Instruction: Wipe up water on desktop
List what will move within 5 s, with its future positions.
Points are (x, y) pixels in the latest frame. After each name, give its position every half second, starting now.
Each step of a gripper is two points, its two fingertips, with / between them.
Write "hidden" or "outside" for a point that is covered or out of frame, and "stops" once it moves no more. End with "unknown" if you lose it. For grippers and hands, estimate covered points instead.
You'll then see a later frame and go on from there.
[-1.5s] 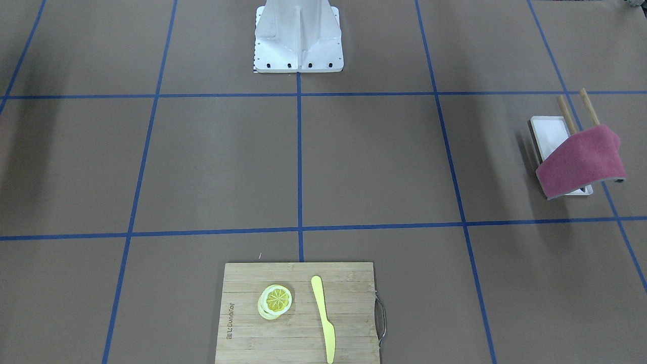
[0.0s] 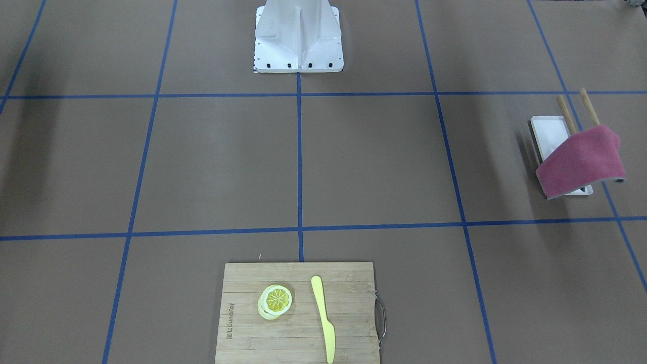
robot's left gripper: outside outside outside outside outside/(639, 155) (635, 158)/(604, 151) (618, 150)/(601, 145) (612, 148)/(604, 145) (609, 147)/(608, 146) (608, 146)/(608, 146) (614, 146)/(613, 146)

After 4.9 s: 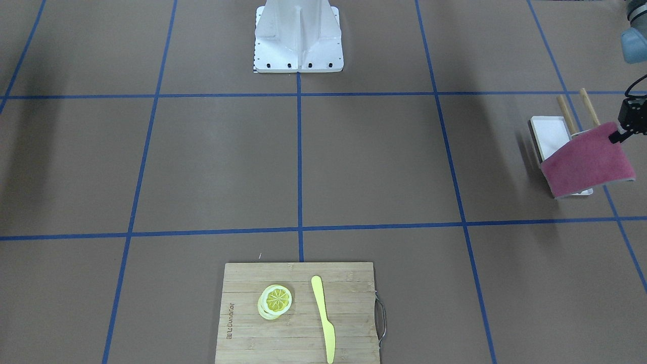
pink cloth: (587, 162) (590, 173) (592, 183) (579, 191) (549, 194) (497, 186) (439, 174) (381, 163) (369, 151) (358, 143) (350, 139)
robot's left gripper: (612, 145)/(611, 145) (616, 151)/(615, 150) (616, 163)/(615, 163) (608, 177)/(607, 177) (572, 179)/(572, 179) (503, 171)/(502, 170) (433, 156)/(432, 156) (391, 145)/(390, 144) (377, 133)/(376, 132) (369, 125)/(368, 124) (358, 121)/(357, 121)
robot's right gripper: outside outside outside outside (67, 154)/(29, 159) (177, 150)/(142, 156) (229, 127)/(194, 136) (263, 113)/(230, 126) (289, 102)/(259, 115) (296, 100)/(262, 115) (290, 107)/(249, 122)

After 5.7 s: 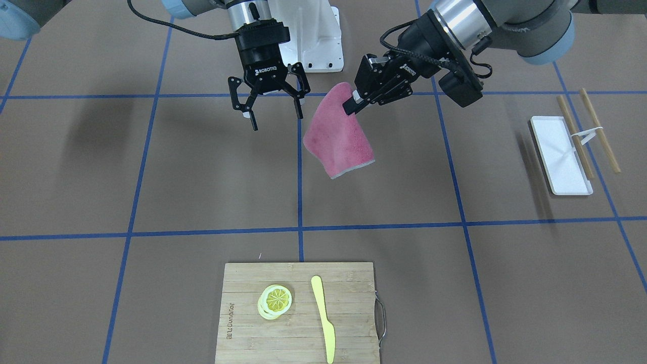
pink cloth: (338, 134) (323, 125) (320, 128) (318, 133) (316, 138) (310, 134) (306, 129) (306, 128) (307, 128) (316, 135) (306, 138)
robot's left gripper: (345, 115)/(344, 115) (322, 101)/(322, 101) (319, 100)/(318, 99) (316, 103)/(315, 102) (316, 119)/(315, 119) (309, 113)/(308, 112) (305, 108)/(305, 107) (304, 102)/(303, 101) (307, 104)/(306, 104) (324, 120)/(323, 119) (363, 145)/(347, 139)
robot's right gripper: (300, 120)/(258, 131) (309, 126)/(270, 135) (306, 129)/(274, 137) (311, 124)/(269, 134) (312, 122)/(271, 132) (311, 124)/(273, 133) (306, 129)/(285, 134) (296, 133)/(295, 133) (294, 134)/(293, 134) (293, 134)/(292, 134) (294, 129)/(293, 129)

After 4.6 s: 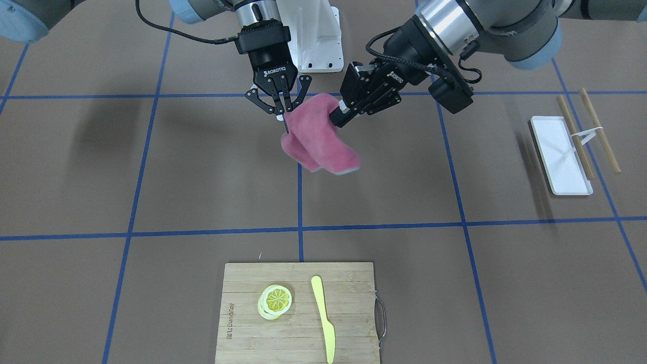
pink cloth: (318, 136) (302, 138) (290, 140) (287, 140) (284, 141) (263, 146) (228, 154) (210, 157) (205, 156) (201, 155) (225, 154)
robot's left gripper: (332, 126)/(331, 126) (371, 147)/(351, 140) (465, 164)/(432, 156) (561, 204)/(512, 190) outside/(612, 192) outside outside stops
robot's right gripper: (293, 133)/(292, 133) (294, 127)/(293, 128) (281, 128)/(280, 128) (273, 134)/(272, 134) (272, 131)/(271, 131) (266, 123)/(265, 123) (227, 126)/(226, 126) (153, 148)/(152, 148) (141, 136)/(139, 136) (159, 130)/(158, 130) (226, 141)/(225, 141)

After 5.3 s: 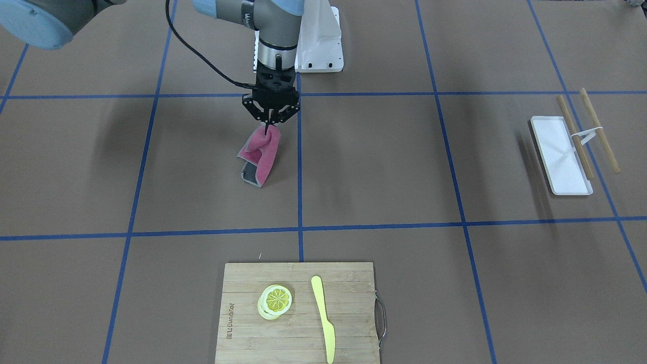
pink cloth: (260, 154) (275, 149) (266, 149) (204, 157) (151, 165) (199, 163) (248, 161) (254, 162) (227, 167) (201, 172) (167, 176)
robot's right gripper: (269, 134)/(268, 134) (306, 129)/(306, 129) (246, 133)/(245, 133) (167, 147)/(166, 147) (109, 158)/(108, 158) (159, 165)/(158, 165) (259, 157)/(258, 157) (312, 146)/(311, 146) (276, 153)/(275, 153) (195, 157)/(195, 157) (130, 173)/(129, 173)

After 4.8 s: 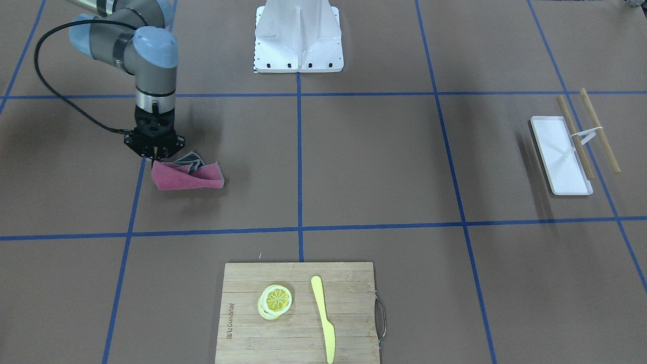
pink cloth: (187, 174) (146, 179) (106, 183) hidden hidden hidden hidden hidden hidden hidden hidden
robot's right gripper: (159, 167)/(158, 167) (117, 174)/(116, 174) (86, 159)/(85, 159) outside outside outside outside outside outside outside outside

